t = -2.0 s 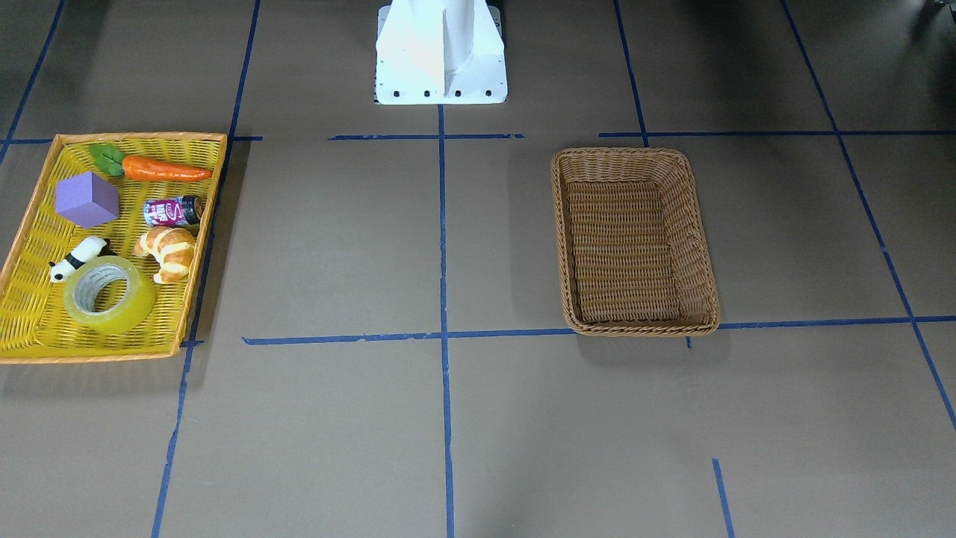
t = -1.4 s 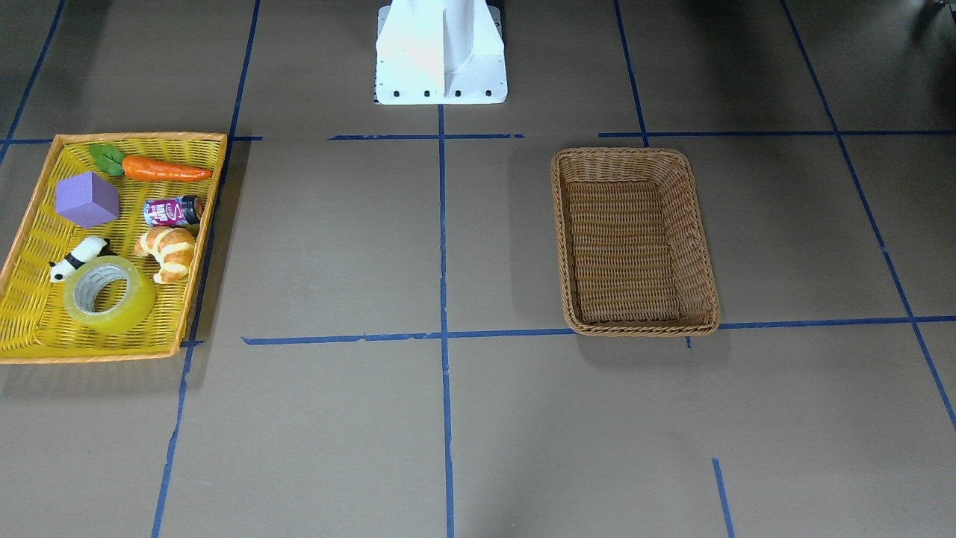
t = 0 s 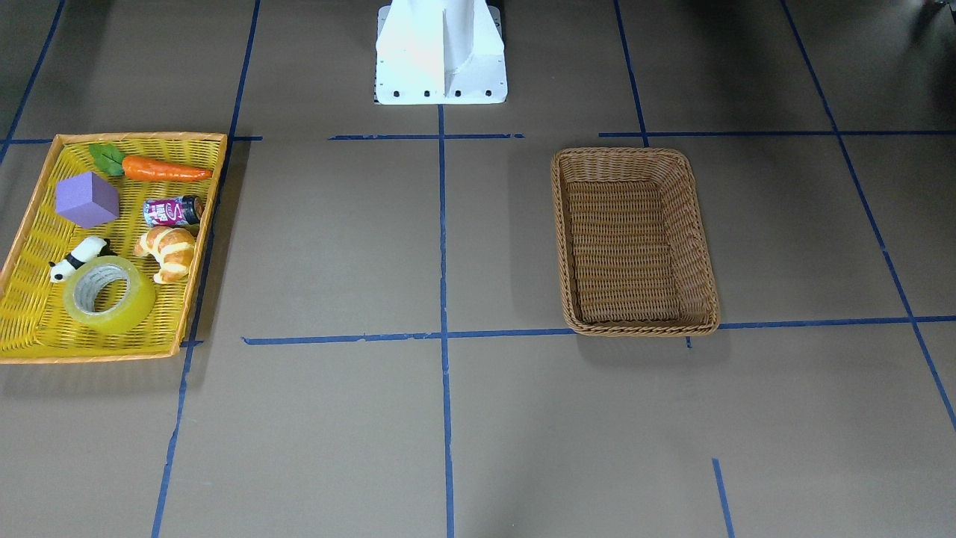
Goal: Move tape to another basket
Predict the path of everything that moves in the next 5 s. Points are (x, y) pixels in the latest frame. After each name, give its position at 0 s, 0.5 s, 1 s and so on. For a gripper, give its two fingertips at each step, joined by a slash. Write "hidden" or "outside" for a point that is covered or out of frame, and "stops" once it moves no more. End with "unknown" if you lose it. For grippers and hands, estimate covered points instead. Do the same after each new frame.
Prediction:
yellow tape roll: (111, 294) (111, 294) (111, 294) (111, 294) (111, 294) (111, 294) (107, 295) (96, 298) (85, 300) (95, 294) (130, 276)
robot's right gripper: outside outside outside outside (34, 298)/outside (80, 297)/(16, 300) (104, 298)/(43, 300) (103, 299)/(55, 301) (81, 303)/(67, 304) (50, 300)/(36, 301) (71, 286)/(57, 289)

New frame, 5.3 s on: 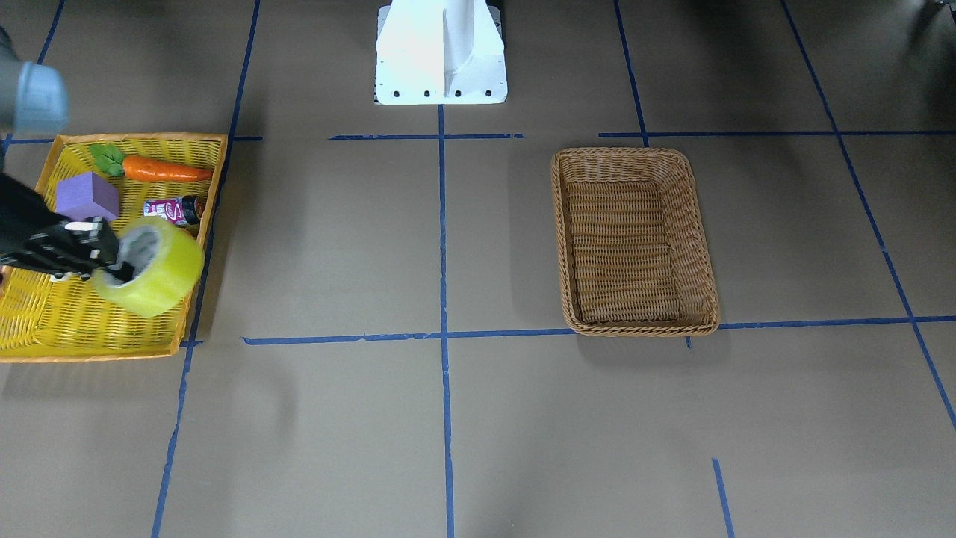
yellow tape roll: (151, 266) (251, 222) (297, 181) (308, 140) (353, 87) (389, 51) (414, 39) (440, 26) (451, 22) (459, 20) (468, 18)
robot's left gripper: outside (950, 230)/(895, 222) (803, 218)/(763, 211) (701, 178)/(678, 164) (622, 130)/(613, 107) (552, 83)/(552, 54) (520, 44)/(518, 10) (493, 15)/outside (489, 13)/outside (480, 7)/outside (474, 7)/outside
robot's right gripper: (137, 276)/(124, 279) (259, 230)/(246, 233) (282, 198)/(272, 201) (302, 154)/(295, 158) (346, 104)/(342, 111) (416, 59)/(413, 67) (439, 43)/(436, 51) (446, 37)/(442, 46) (456, 26)/(453, 35) (467, 29)/(463, 37) (471, 28)/(467, 37)

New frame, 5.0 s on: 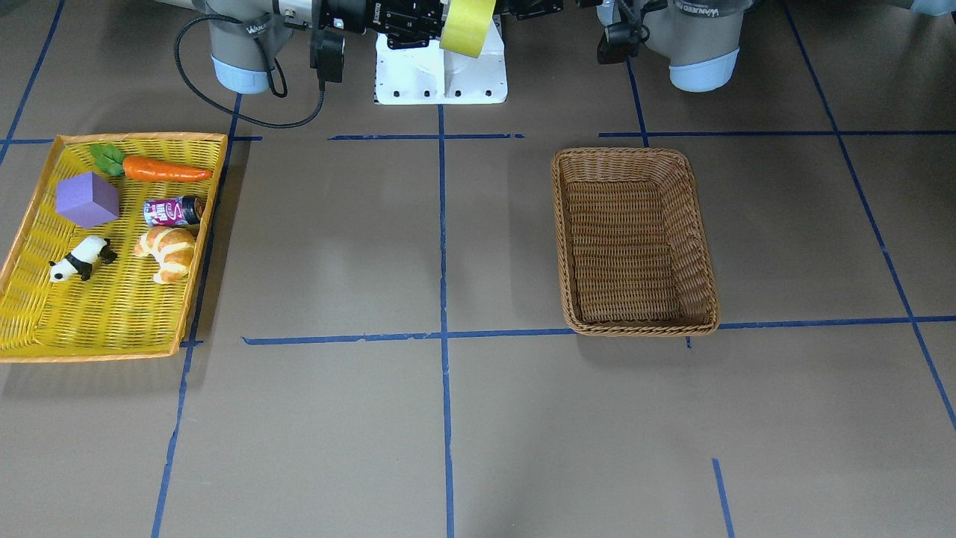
yellow tape roll: (468, 18) (477, 19) (485, 21) (493, 21) (514, 52) (546, 106) (578, 159) (614, 205) (630, 226) (629, 233) (628, 239)
robot's left gripper: (474, 7)/outside (471, 6)/outside outside outside (501, 27)/(499, 19) (525, 98)/(520, 93) (549, 156)/(540, 153) (589, 204)/(578, 202) (610, 229)/(599, 228) (636, 221)/(601, 217) (695, 192)/(641, 187)
robot's right gripper: (471, 28)/(467, 37) (471, 27)/(467, 35) (471, 16)/(463, 38) (467, 4)/(453, 43) (454, 25)/(439, 63) (396, 122)/(362, 148) (307, 200)/(252, 217) (199, 230)/(126, 245) (115, 211)/(38, 229) (63, 201)/outside outside

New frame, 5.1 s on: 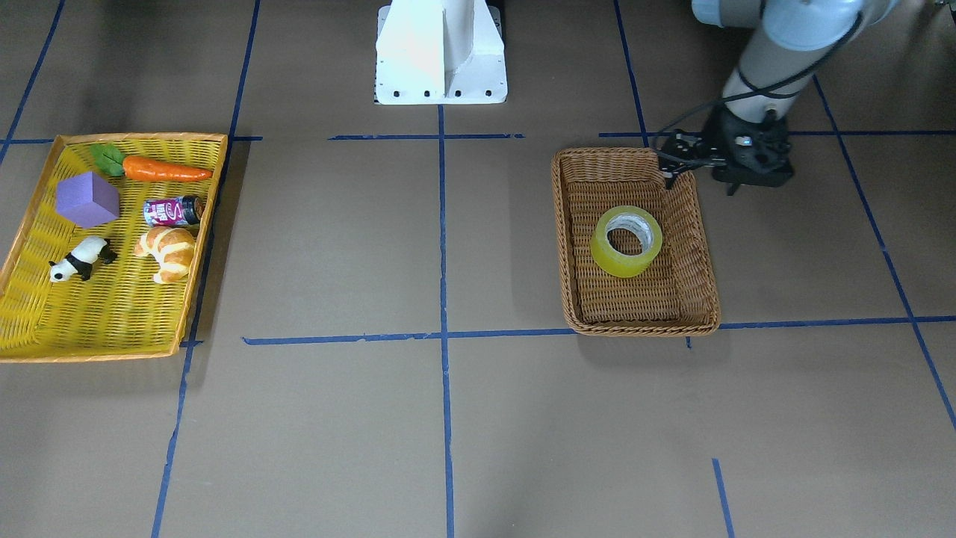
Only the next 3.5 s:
robot's left gripper: (723, 191)/(667, 186) (838, 198)/(780, 192) outside/(914, 200) outside outside stops

